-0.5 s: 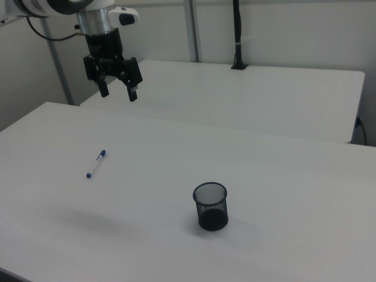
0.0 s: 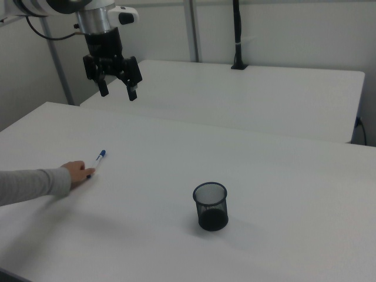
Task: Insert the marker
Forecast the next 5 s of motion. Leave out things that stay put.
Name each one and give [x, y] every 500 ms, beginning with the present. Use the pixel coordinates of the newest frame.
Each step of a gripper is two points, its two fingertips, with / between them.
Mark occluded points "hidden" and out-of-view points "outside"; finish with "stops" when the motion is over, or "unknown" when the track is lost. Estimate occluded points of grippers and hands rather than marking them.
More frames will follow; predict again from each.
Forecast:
blue and white marker: [96, 164] [96, 164] [95, 164] [95, 163] [95, 163] [95, 163] [95, 163] [95, 163] [100, 158] [106, 151] [129, 148]
gripper: [133, 100]/[107, 96] [133, 100]/[107, 96] [135, 101]/[109, 97] [134, 103]/[109, 99] [121, 110]/[96, 107] [110, 125]/[91, 121] [107, 149]/[90, 144] [101, 164]/[86, 160] [101, 165]/[94, 163] [101, 162]/[98, 161] [130, 138]/[127, 136]

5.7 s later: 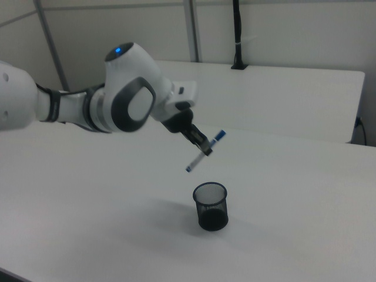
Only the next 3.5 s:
blue and white marker: [206, 151] [226, 162] [224, 174] [218, 186] [213, 198] stops
gripper: [210, 153]/[207, 151] [233, 164]/[230, 162] [225, 172]/[222, 170] [224, 177]/[220, 174] [230, 178]/[213, 166] [219, 161]/[201, 150] [152, 131]/[133, 123] [125, 122]/[103, 117]

